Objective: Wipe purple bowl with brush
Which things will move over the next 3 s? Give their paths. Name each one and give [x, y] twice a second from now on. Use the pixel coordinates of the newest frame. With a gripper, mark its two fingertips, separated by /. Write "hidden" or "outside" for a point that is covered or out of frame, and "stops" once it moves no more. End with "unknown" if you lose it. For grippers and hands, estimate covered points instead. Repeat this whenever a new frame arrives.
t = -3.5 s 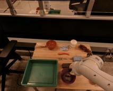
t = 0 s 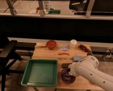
black-handled dish brush: [68, 74] [68, 74] [68, 74] [69, 71] [69, 70] [69, 69] [69, 69]
robot's right gripper: [70, 71]/[70, 70] [70, 73]/[70, 68] [71, 78]/[69, 63] [71, 78]/[69, 63] [71, 78]/[69, 62] [72, 75]/[70, 60] [72, 73]/[71, 57]

